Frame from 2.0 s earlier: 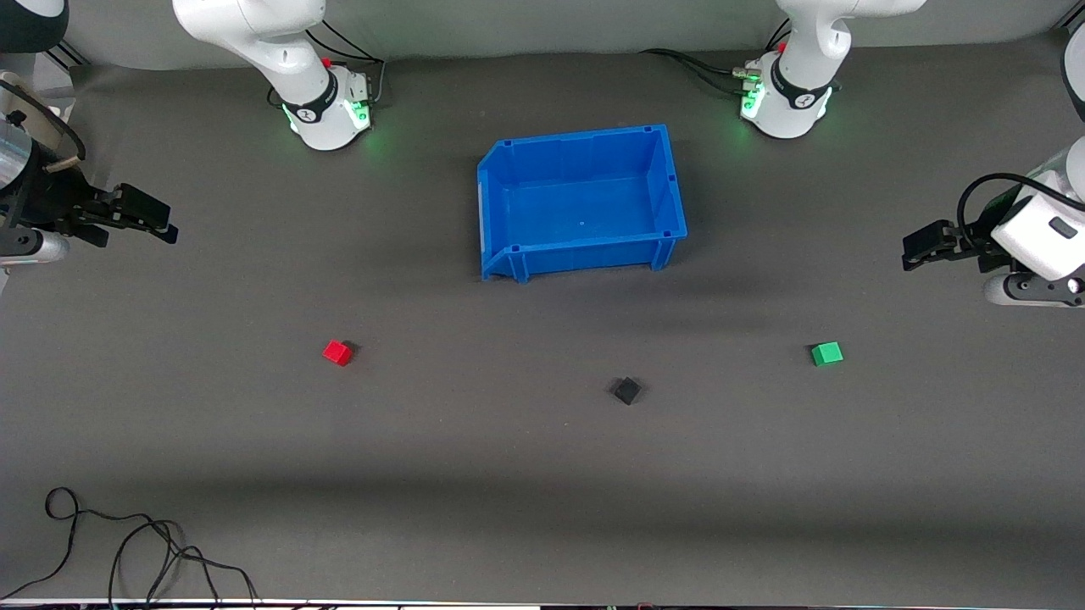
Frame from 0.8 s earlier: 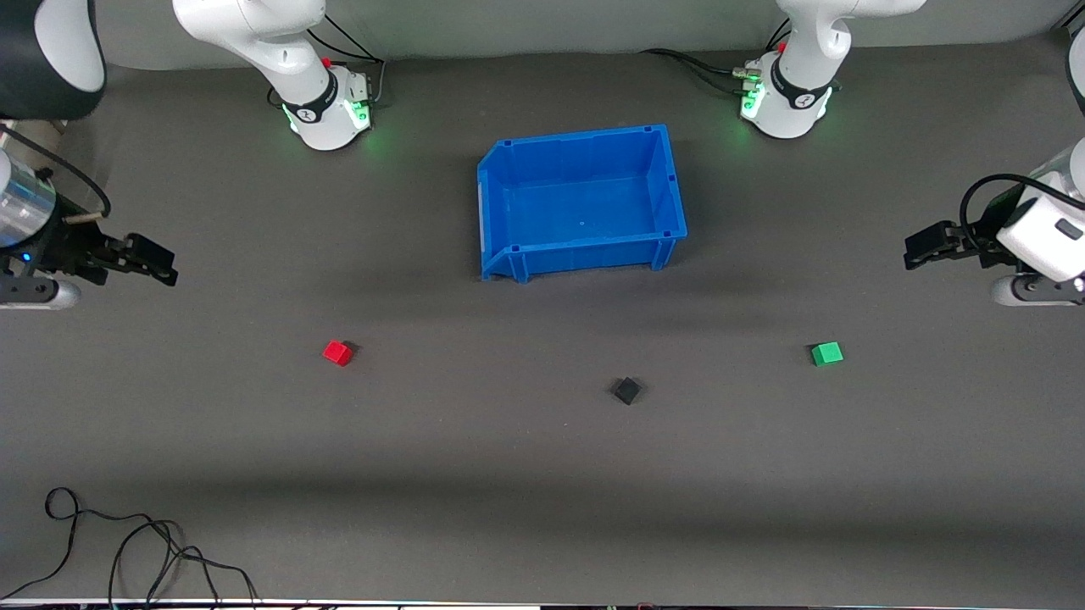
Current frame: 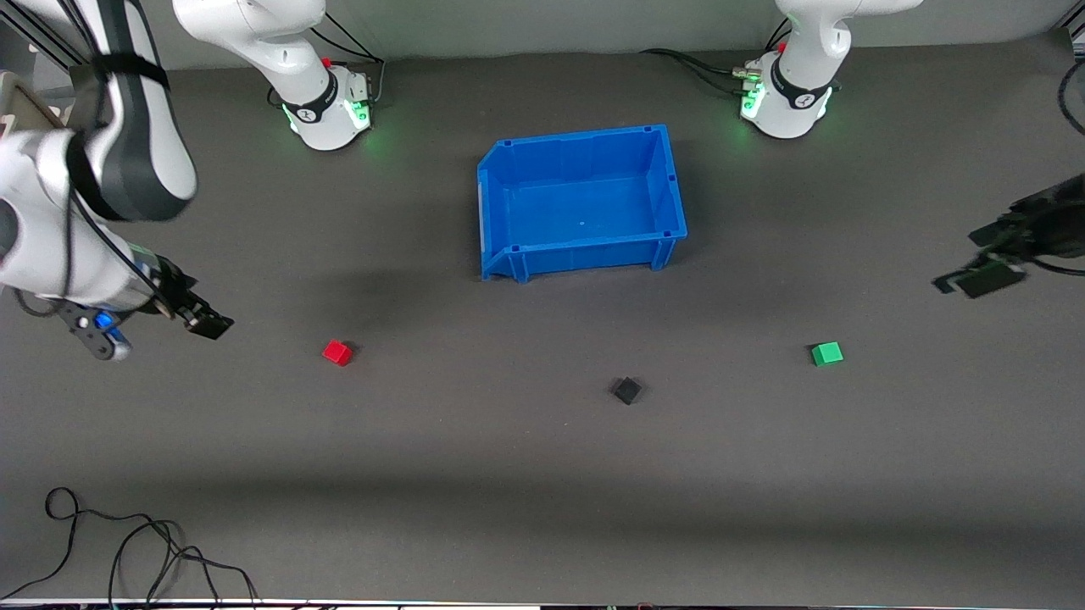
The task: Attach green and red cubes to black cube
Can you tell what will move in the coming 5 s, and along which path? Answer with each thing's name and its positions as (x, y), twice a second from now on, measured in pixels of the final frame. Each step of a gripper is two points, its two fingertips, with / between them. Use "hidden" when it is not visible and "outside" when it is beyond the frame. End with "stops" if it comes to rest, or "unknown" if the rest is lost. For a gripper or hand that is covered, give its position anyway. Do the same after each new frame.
red cube: (339, 352) (339, 352) (339, 352) (338, 353) (337, 355) (339, 351) (340, 355) (339, 360) (391, 374) (468, 391) (529, 393)
green cube: (826, 352) (826, 352) (826, 352) (826, 352) (826, 352) (825, 352) (823, 349) (826, 359) (780, 380) (712, 404) (676, 407)
robot's left gripper: (937, 287)/(971, 243) (973, 312)/(974, 252) (917, 363)/(902, 309) (875, 376)/(856, 329) (855, 371)/(836, 328) (842, 363)/(825, 321) (831, 353)/(825, 337) (838, 364)/(831, 348) (810, 392)/(805, 374) (717, 418)/(717, 401) (692, 424)/(694, 408)
robot's right gripper: (196, 287)/(229, 325) (258, 298)/(272, 344) (300, 310)/(312, 352) (317, 311)/(324, 353) (321, 330)/(324, 373) (330, 330)/(332, 372) (336, 348)/(336, 369) (334, 351)/(334, 369) (373, 361)/(375, 381) (460, 384)/(463, 405) (541, 397)/(542, 416)

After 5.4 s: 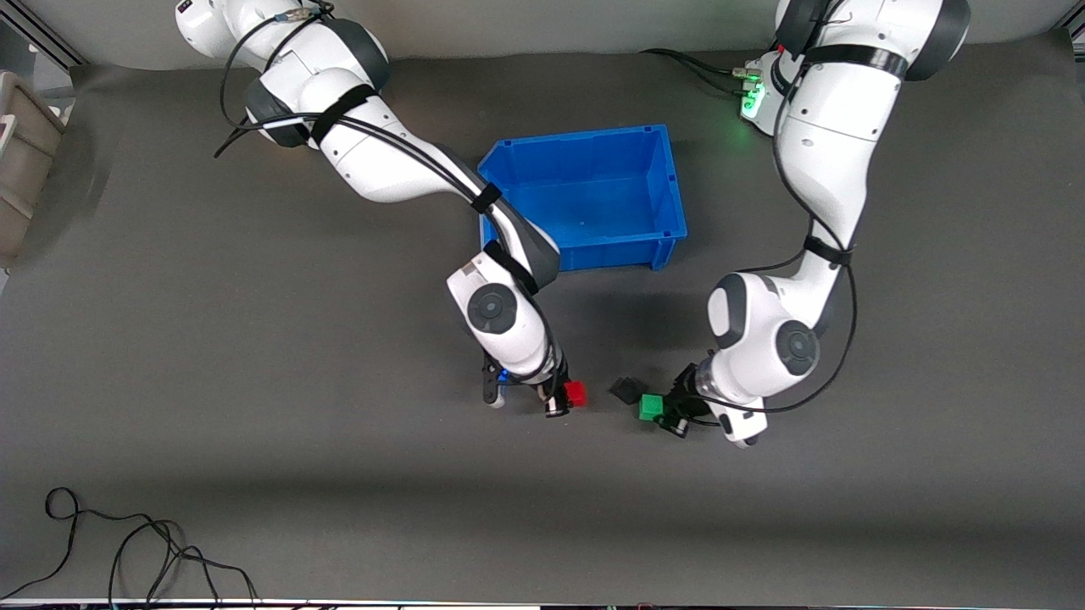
red cube: (575, 393) (581, 389) (581, 388) (581, 388) (583, 390) (594, 391) (598, 388) (598, 398) (598, 402) (612, 405) (612, 405)
robot's left gripper: (657, 420)/(662, 405) (643, 414)/(648, 398) (658, 421)/(661, 405) (681, 419)/(683, 409) (678, 415)/(680, 408) (661, 411)/(663, 403) (707, 439)/(715, 398) (836, 413)/(860, 369) (884, 368)/(925, 333) (896, 348)/(949, 327) (908, 343)/(971, 335)
robot's right gripper: (568, 386)/(569, 405) (575, 380)/(577, 398) (575, 380)/(577, 398) (575, 381)/(576, 399) (575, 383)/(576, 401) (591, 382)/(592, 400) (592, 379)/(593, 397) (593, 392)/(593, 410) (594, 396)/(594, 414) (596, 391)/(596, 424) (568, 393)/(566, 440)

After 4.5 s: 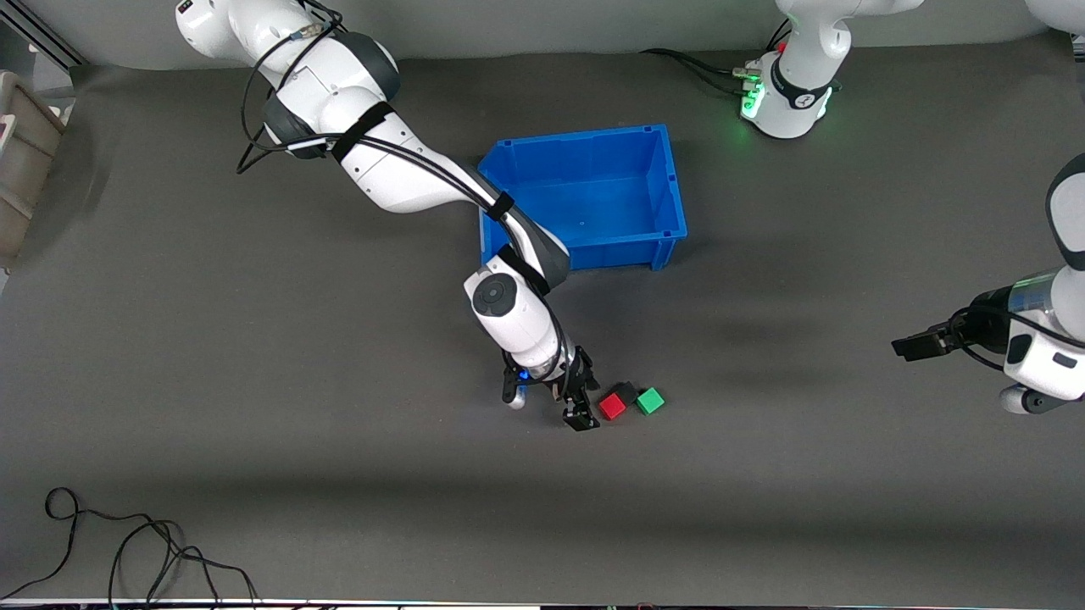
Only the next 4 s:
robot's left gripper: (896, 348)/(948, 326) (908, 343)/(970, 335) (928, 323)/(998, 323) (923, 286)/(996, 288) (909, 260)/(980, 260) (917, 256)/(989, 257) stops
robot's right gripper: (596, 391)/(596, 424) (569, 394)/(567, 440) (483, 362)/(486, 411) (357, 307)/(373, 358) (212, 268)/(244, 311) (115, 246)/(158, 272) (49, 229)/(107, 245) (35, 221)/(93, 236) (65, 229)/(128, 230)

